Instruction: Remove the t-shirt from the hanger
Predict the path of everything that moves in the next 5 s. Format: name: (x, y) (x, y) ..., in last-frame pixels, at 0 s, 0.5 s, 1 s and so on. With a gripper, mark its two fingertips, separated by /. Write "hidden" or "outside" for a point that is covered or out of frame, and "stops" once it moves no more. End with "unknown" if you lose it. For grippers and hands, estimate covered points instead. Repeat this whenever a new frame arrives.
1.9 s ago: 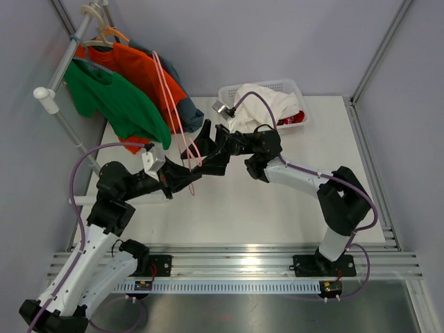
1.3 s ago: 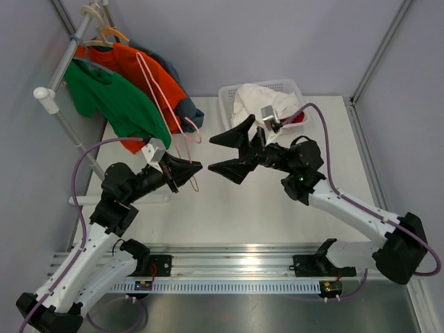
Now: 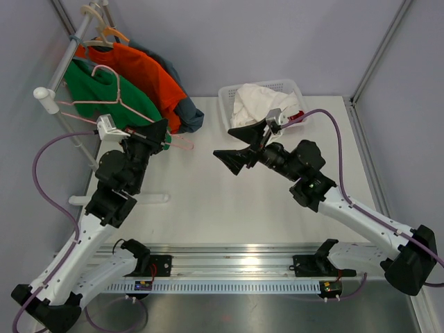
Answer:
pink wire hanger: (119, 115) (99, 110) (88, 111) (82, 119) (88, 119) (85, 116) (80, 126) (82, 121) stops
robot's left gripper: (166, 119)/(166, 119) (145, 104)/(145, 104) (130, 102)/(130, 102) (126, 111)/(126, 111) (123, 115)/(123, 115) (119, 121)/(122, 109) (116, 128)/(125, 110) (132, 127)/(150, 115) (102, 127)/(127, 118) (84, 129)/(114, 121) (78, 128)/(110, 120)
robot's right gripper: (215, 150)/(229, 130) (212, 151)/(226, 132) (207, 151)/(221, 132) (207, 151)/(220, 133) (207, 152)/(220, 133) (207, 152)/(220, 133) (205, 150)/(219, 131) (180, 117)/(197, 99) (160, 113)/(173, 96) (148, 103)/(160, 84) (144, 105)/(153, 88)

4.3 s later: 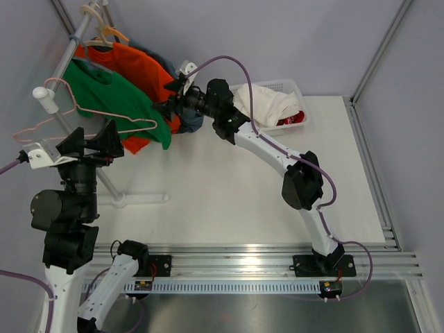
green t-shirt: (118, 103) (118, 102) (119, 101) (121, 101) (121, 101) (120, 101) (119, 102) (119, 103) (113, 102) (102, 98) (105, 101)
blue-grey plastic hanger: (97, 67) (98, 67) (98, 66) (100, 66) (100, 66) (99, 67) (98, 67) (98, 67) (96, 64) (88, 56) (92, 58)
robot's left gripper: (83, 126)/(113, 118) (79, 131)/(111, 122) (83, 124)/(116, 115) (94, 88)/(128, 80) (100, 78)/(129, 68) (106, 80)/(134, 68) (110, 82)/(133, 65) (116, 80)/(132, 66) (120, 77)/(121, 76) (109, 66)/(110, 65) (116, 70)/(118, 68)
robot's right gripper: (151, 106)/(163, 88) (144, 103)/(154, 84) (143, 100)/(146, 93) (146, 98)/(148, 95) (145, 99)/(150, 91) (145, 109)/(159, 88) (161, 106)/(177, 82) (176, 109)/(194, 83) (182, 109)/(201, 83) stops

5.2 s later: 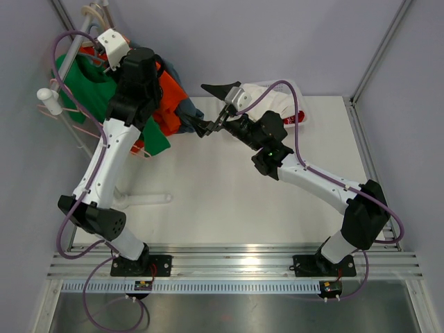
green t-shirt: (110, 104) (113, 101) (122, 106) (134, 113) (149, 122) (166, 130) (183, 137) (193, 154) (201, 172) (202, 174) (203, 182)
blue-grey plastic hanger: (96, 61) (102, 57) (117, 63) (135, 68) (153, 74) (169, 80) (185, 86) (201, 109) (215, 138) (218, 140) (219, 148)
robot's left gripper: (118, 73)/(120, 72) (123, 69)/(125, 67) (140, 79)/(141, 77) (150, 85)/(152, 84) (161, 93)/(163, 92) (178, 75)/(181, 75) (183, 90)/(185, 91) (190, 140)/(192, 141) (206, 155)/(208, 157) (208, 156)/(210, 157) (206, 151)/(216, 160)
robot's right gripper: (182, 112)/(201, 85) (182, 112)/(201, 85) (185, 112)/(204, 86) (218, 94)/(246, 78) (243, 81)/(272, 74) (243, 84)/(272, 77) (264, 92)/(292, 86) (244, 131)/(262, 111) (227, 143)/(237, 121) (226, 134)/(232, 121) (229, 123)/(229, 123)

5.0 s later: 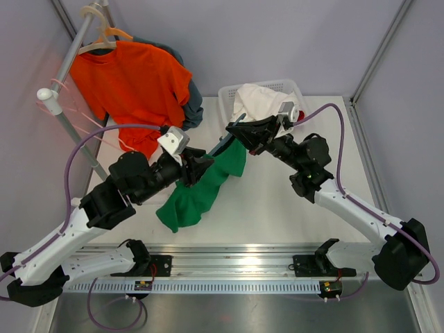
green t-shirt: (203, 182) (203, 180) (202, 187) (202, 186) (204, 184) (204, 182) (202, 181) (200, 179) (201, 176) (213, 168) (217, 163)
blue-grey plastic hanger: (219, 148) (219, 148) (213, 155) (213, 156) (213, 154) (213, 151) (212, 149) (210, 147) (212, 144) (229, 135) (235, 129)
robot's left gripper: (207, 152)/(214, 159) (200, 144)/(221, 167) (190, 133)/(206, 148) (196, 153)/(206, 166) (199, 160)/(201, 163) (198, 158)/(199, 160) (192, 154)/(194, 155) (188, 151)/(190, 153) (191, 143)/(191, 143) (192, 148)/(192, 148) (182, 144)/(182, 144)
robot's right gripper: (229, 124)/(229, 124) (230, 123)/(230, 123) (220, 131)/(220, 131) (221, 129)/(221, 129) (221, 129)/(221, 129) (222, 128)/(222, 128) (220, 127)/(220, 127) (217, 127)/(217, 127) (218, 127)/(218, 127) (241, 111)/(241, 111) (259, 105)/(259, 105)

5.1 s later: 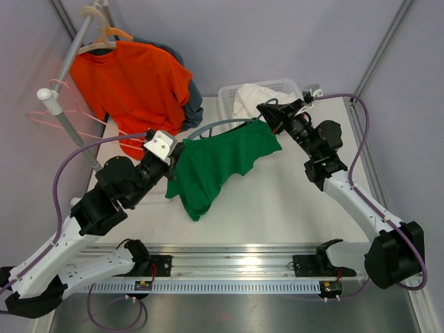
green t-shirt: (218, 162) (227, 170) (228, 180) stops
blue-grey plastic hanger: (236, 128) (237, 120) (235, 108) (222, 133) (213, 148) (209, 158) (212, 164) (224, 177) (224, 175) (221, 174) (221, 171)
robot's left gripper: (184, 144)/(184, 144) (195, 147)/(204, 157) (183, 141)/(204, 166) (175, 134)/(197, 160) (193, 141)/(212, 165) (201, 140)/(217, 158) (195, 145)/(213, 169) (197, 154)/(210, 177) (214, 169)/(219, 182) (218, 177)/(219, 182) (219, 182)/(220, 185)
robot's right gripper: (260, 104)/(260, 104) (265, 99)/(265, 99) (266, 84)/(266, 84) (241, 106)/(241, 106) (226, 120)/(226, 120) (220, 128)/(220, 128) (221, 134)/(221, 134) (228, 155)/(228, 155) (226, 150)/(226, 150) (222, 149)/(222, 149) (221, 149)/(221, 149)

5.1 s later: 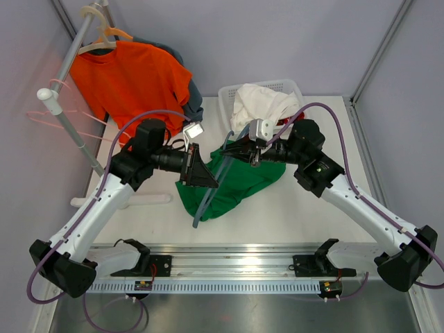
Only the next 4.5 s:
blue-grey plastic hanger: (221, 171) (222, 169) (225, 159) (222, 149) (217, 151) (211, 149) (193, 134) (176, 116) (164, 102) (148, 87)
robot's left gripper: (219, 184)/(219, 185) (218, 184)/(218, 185) (217, 180)/(217, 181) (213, 175)/(213, 175) (212, 172)/(213, 173) (209, 166)/(210, 167) (198, 151)/(198, 151) (189, 125)/(190, 124) (182, 112)/(183, 112) (165, 91)/(166, 91)
robot's right gripper: (220, 149)/(220, 149) (217, 157)/(219, 138) (217, 167)/(220, 134) (218, 154)/(229, 123) (219, 150)/(231, 120) (217, 149)/(229, 120) (217, 141)/(232, 116) (219, 138)/(235, 113) (213, 136)/(231, 121) (218, 175)/(234, 164)

